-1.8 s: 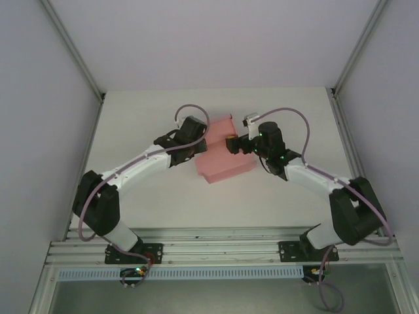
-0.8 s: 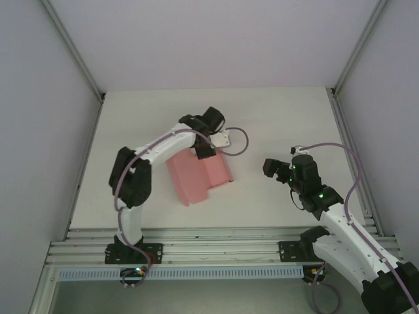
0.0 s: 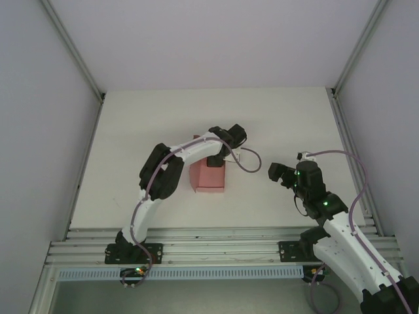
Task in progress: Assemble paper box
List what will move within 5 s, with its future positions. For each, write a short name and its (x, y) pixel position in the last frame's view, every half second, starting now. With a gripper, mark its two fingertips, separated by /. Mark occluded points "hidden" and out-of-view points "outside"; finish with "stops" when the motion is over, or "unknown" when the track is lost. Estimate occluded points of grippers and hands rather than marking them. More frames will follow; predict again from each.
pink paper box: (208, 168) (208, 168) (208, 168) (208, 168) (209, 153) (220, 155) stops
robot's left gripper: (214, 149)/(213, 159) (205, 114)/(215, 137) (132, 129)/(157, 126) (129, 155)/(152, 148) (131, 154)/(154, 147) (145, 151)/(167, 147) (178, 131)/(197, 139) (192, 132)/(203, 141) (196, 137)/(201, 145) (196, 138)/(200, 144) (197, 138)/(199, 141)
robot's right gripper: (275, 165)/(297, 171) (263, 159)/(286, 161) (212, 151)/(225, 139) (209, 157)/(213, 152) (231, 159)/(232, 159) (233, 163)/(245, 164) (231, 147)/(254, 140) (232, 137)/(245, 127) (240, 138)/(244, 134) (242, 139)/(242, 139) (243, 140)/(243, 140)

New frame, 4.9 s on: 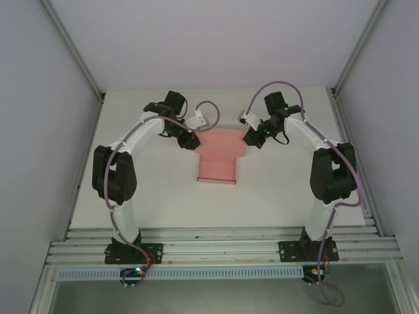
pink paper box: (219, 156) (220, 155) (221, 143) (223, 141) (222, 141) (221, 148) (219, 159) (216, 170) (214, 178) stops
robot's left gripper: (196, 139)/(199, 144) (199, 139)/(200, 139) (202, 126)/(202, 126) (205, 128)/(205, 128) (207, 128)/(208, 128) (208, 141)/(209, 141) (204, 147)/(219, 151) (198, 147)/(220, 154) (187, 149)/(210, 153) (185, 162)/(208, 165) (189, 172)/(208, 175)
robot's right gripper: (243, 140)/(243, 140) (243, 139)/(243, 139) (243, 130)/(243, 130) (240, 127)/(240, 127) (240, 130)/(240, 130) (242, 143)/(242, 143) (239, 151)/(240, 151) (234, 159)/(234, 159) (231, 163)/(236, 161) (230, 177)/(245, 171) (248, 177)/(272, 172)

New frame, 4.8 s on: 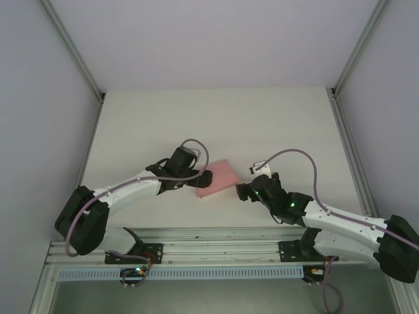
pink paper box: (216, 178) (213, 177) (215, 174) (212, 172) (209, 170) (215, 165) (222, 159) (229, 155) (233, 154) (235, 154) (230, 158)
robot's left gripper: (187, 170)/(209, 174) (191, 173)/(206, 173) (197, 168)/(205, 167) (193, 166)/(197, 165) (191, 166)/(193, 164) (191, 165)/(193, 163) (189, 151)/(200, 148) (203, 148)/(220, 167) (215, 141)/(225, 163) (221, 146)/(226, 159) (222, 150)/(225, 161)
robot's right gripper: (241, 182)/(264, 175) (247, 173)/(270, 170) (238, 165)/(259, 165) (227, 163)/(245, 166) (217, 161)/(230, 165) (214, 162)/(222, 166) (222, 155)/(228, 159) (243, 143)/(247, 150) (244, 148)/(247, 156) (244, 148)/(247, 157) (244, 140)/(251, 159)

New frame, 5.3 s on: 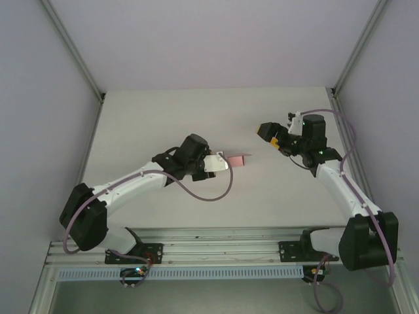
pink paper box: (227, 161) (224, 164) (221, 167) (222, 167) (224, 164) (224, 165) (224, 165) (226, 165) stops
robot's left gripper: (213, 156)/(215, 167) (207, 165)/(209, 175) (210, 162)/(212, 172) (211, 161)/(213, 171) (213, 160)/(215, 170) (213, 159)/(215, 169) (214, 159)/(216, 169) (214, 159)/(216, 169) (216, 159)/(218, 169) (216, 147)/(222, 169) (201, 139)/(210, 149)
robot's right gripper: (257, 130)/(270, 139) (243, 151)/(252, 145) (237, 159)/(245, 150) (240, 154)/(241, 154) (241, 154)/(241, 154) (242, 155)/(242, 155) (243, 155)/(243, 155) (242, 155)/(243, 155) (246, 156)/(246, 156) stops

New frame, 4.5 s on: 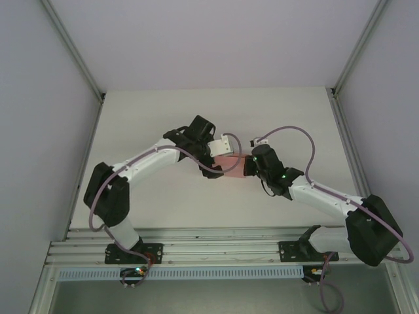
pink paper box: (230, 166) (228, 165) (227, 165) (226, 165) (223, 164) (222, 165) (223, 167) (224, 169) (226, 171) stops
robot's left gripper: (216, 146)/(222, 169) (201, 139)/(210, 149) (201, 146)/(209, 154) (206, 152)/(206, 152) (207, 148)/(207, 148) (205, 150)/(206, 150) (206, 152)/(206, 152) (206, 160)/(206, 160) (207, 162)/(207, 162) stops
robot's right gripper: (248, 157)/(248, 157) (246, 157)/(246, 157) (246, 157)/(246, 157) (246, 157)/(246, 157) (245, 158)/(245, 158) (244, 159)/(244, 159) (243, 159)/(243, 159) (244, 162)/(244, 162) (239, 166)/(247, 164) (232, 162)/(255, 157) (246, 165)/(259, 161)

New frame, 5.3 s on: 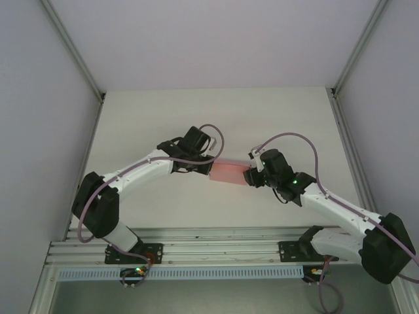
pink paper box: (229, 172) (230, 169) (231, 166) (232, 165) (232, 164) (233, 165) (234, 166) (234, 164) stops
robot's left gripper: (210, 163)/(210, 164) (210, 164)/(210, 164) (210, 162)/(210, 162) (212, 161)/(212, 161) (213, 160)/(213, 160) (214, 159)/(214, 159) (215, 159)/(215, 159) (213, 159)/(217, 161) (208, 149)/(216, 150) (216, 156)/(216, 156) (216, 154)/(216, 154)
robot's right gripper: (247, 170)/(257, 166) (250, 164)/(251, 163) (250, 160)/(250, 160) (252, 162)/(252, 162) (251, 159)/(251, 159) (241, 165)/(258, 161) (250, 152)/(266, 153) (251, 156)/(258, 157) (251, 156)/(256, 158) stops

